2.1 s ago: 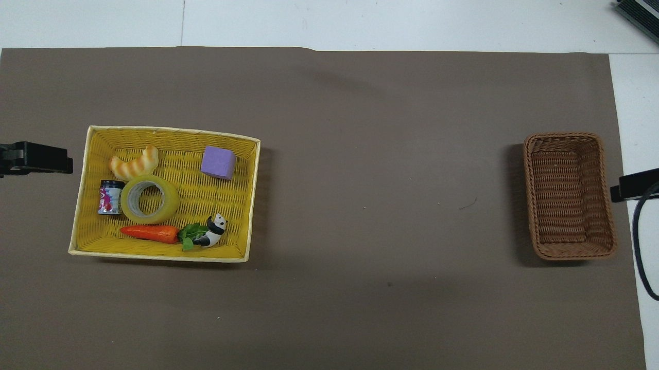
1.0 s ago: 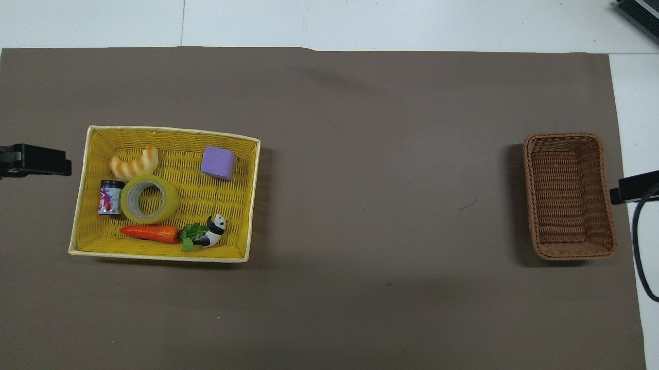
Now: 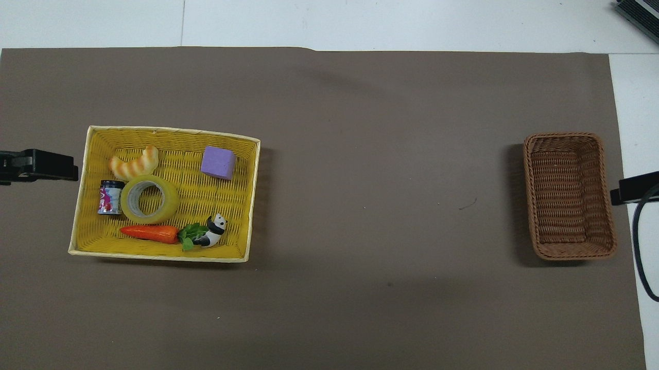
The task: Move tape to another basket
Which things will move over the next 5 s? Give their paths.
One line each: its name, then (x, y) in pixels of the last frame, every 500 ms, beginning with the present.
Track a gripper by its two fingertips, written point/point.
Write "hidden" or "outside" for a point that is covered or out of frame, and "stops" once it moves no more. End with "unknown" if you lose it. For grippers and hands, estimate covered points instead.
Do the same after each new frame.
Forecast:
yellow tape roll: (149, 199) (149, 199) (149, 199) (149, 199) (149, 199) (149, 198) (148, 194) (160, 169) (257, 167) (313, 169) (355, 179)
robot's left gripper: (70, 173)/(6, 177) (95, 176)/(41, 181) (115, 180)/(68, 186) (136, 192)/(98, 196) (132, 198)/(109, 200) (131, 199)/(122, 200) (123, 192)/(114, 192) (140, 169)/(130, 171) (227, 174)/(219, 178) (313, 180)/(305, 185) (338, 189)/(329, 195)
robot's right gripper: outside/(617, 197) outside/(612, 196) (645, 190)/(584, 193) (631, 195)/(571, 200) (626, 195)/(567, 201) (622, 195)/(563, 202) (622, 195)/(563, 202) (576, 204)/(526, 202) (482, 182)/(447, 161) (382, 156)/(355, 124) (387, 166)/(358, 138)

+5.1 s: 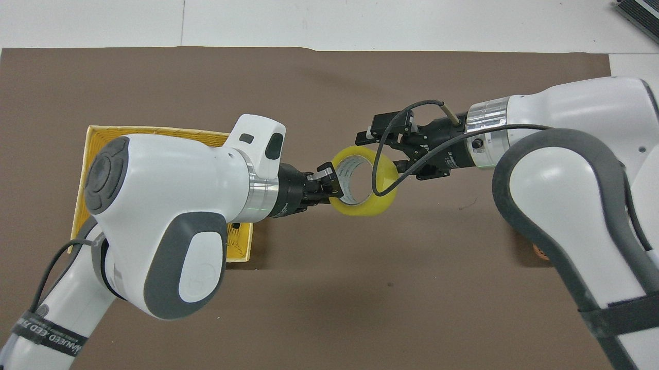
yellow tape roll: (362, 181) (361, 180) (364, 182) (378, 180) (435, 178) (533, 183) (589, 188) (587, 191) (578, 194) (575, 199) (566, 200)
robot's left gripper: (338, 189)/(329, 194) (336, 187)/(327, 193) (337, 189)/(329, 194) (345, 179)/(321, 194) (307, 163)/(268, 185) (231, 153)/(185, 163) (169, 151)/(117, 150) (61, 150)/outside (70, 167)/(6, 168) stops
robot's right gripper: (388, 167)/(359, 141) (387, 177)/(358, 159) (378, 176)/(359, 165) (386, 178)/(370, 169) (420, 173)/(412, 169) (523, 177)/(523, 177) (584, 193)/(583, 193) (572, 192)/(571, 192) (565, 195)/(564, 196) (566, 196)/(552, 199) (583, 167)/(539, 170)

